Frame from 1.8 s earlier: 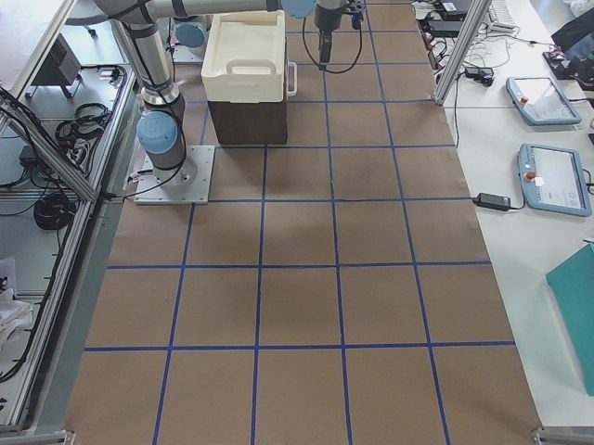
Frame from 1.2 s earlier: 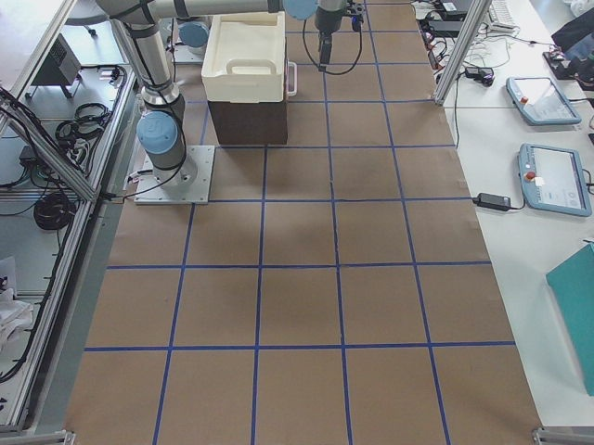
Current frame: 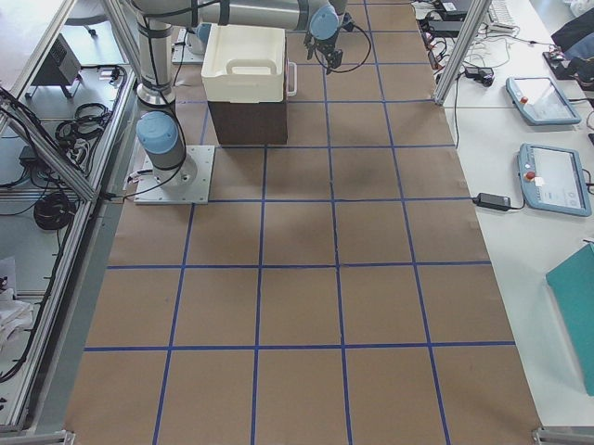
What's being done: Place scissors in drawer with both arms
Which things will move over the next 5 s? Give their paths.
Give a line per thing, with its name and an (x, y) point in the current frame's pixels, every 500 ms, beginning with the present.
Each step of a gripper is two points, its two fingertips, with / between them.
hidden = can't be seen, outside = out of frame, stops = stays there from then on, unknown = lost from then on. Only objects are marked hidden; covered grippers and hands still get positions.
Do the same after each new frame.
wooden drawer with white handle: (266, 84) (266, 84) (266, 84) (266, 84) (266, 84) (273, 84) (281, 84) (289, 84) (300, 85) (306, 85) (306, 85)
robot's left gripper: outside outside outside (337, 2)/(322, 2) (344, 8)/(328, 8) (345, 13)/(329, 14) (346, 16)/(331, 17) (343, 17)/(334, 18) (341, 17)/(335, 17) (341, 13)/(336, 13) (341, 8)/(335, 8)
robot's right gripper: (311, 61)/(327, 75) (303, 71)/(326, 77) (301, 77)/(324, 81) (294, 79)/(316, 84) (293, 82)/(315, 87) (293, 83)/(315, 89) (300, 82)/(322, 87) (314, 81)/(337, 82) (329, 85)/(352, 85) (337, 84)/(360, 83) (340, 85)/(363, 82)

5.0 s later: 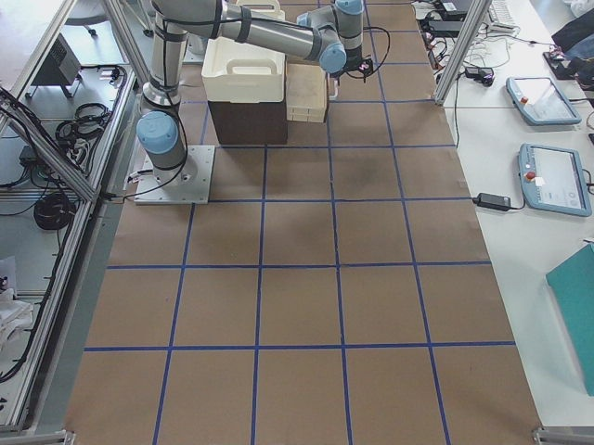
robot's left gripper: (341, 8)/(335, 8) (339, 2)/(334, 2) outside outside outside outside (336, 1)/(330, 2) (335, 4)/(329, 5) (333, 9)/(327, 10) (333, 10)/(326, 11) (330, 14)/(323, 15)
robot's right gripper: (340, 85)/(363, 82) (343, 80)/(366, 80) (340, 85)/(363, 87) (334, 90)/(356, 93) (333, 91)/(355, 93) (332, 90)/(354, 93) (331, 90)/(352, 93) (336, 89)/(358, 91) (338, 86)/(361, 87) (342, 75)/(367, 78) (331, 69)/(352, 82)

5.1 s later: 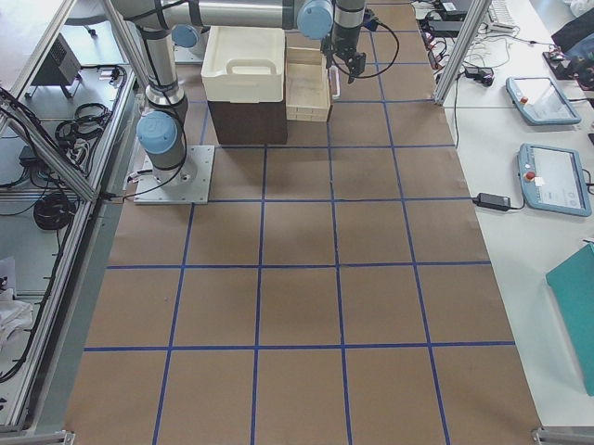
orange-handled scissors: hidden hidden hidden hidden (311, 70) (310, 72) (309, 75) (307, 78) (304, 81) stops
robot's left gripper: (329, 15)/(322, 16) (323, 27)/(316, 28) (315, 43)/(308, 43) (313, 61)/(306, 61) (312, 67)/(304, 68) (311, 71)/(304, 72) (312, 73)/(304, 73) (309, 76)/(302, 76) (309, 79)/(299, 79) (317, 70)/(294, 71) (319, 37)/(296, 41)
robot's right gripper: (329, 69)/(346, 84) (321, 66)/(328, 85) (316, 65)/(320, 84) stops

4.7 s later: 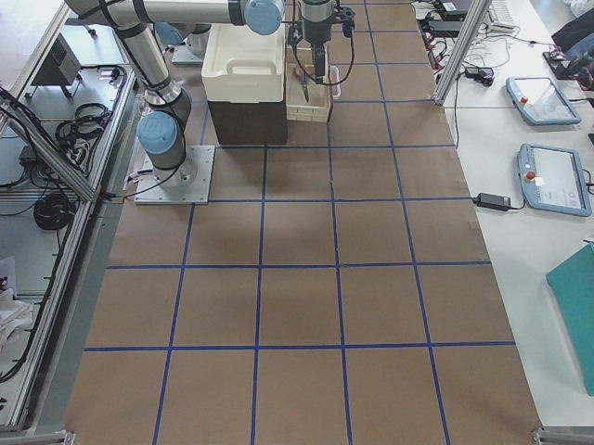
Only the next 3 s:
robot's left gripper: (319, 59)/(296, 60) (318, 20)/(297, 25) outside outside outside outside outside

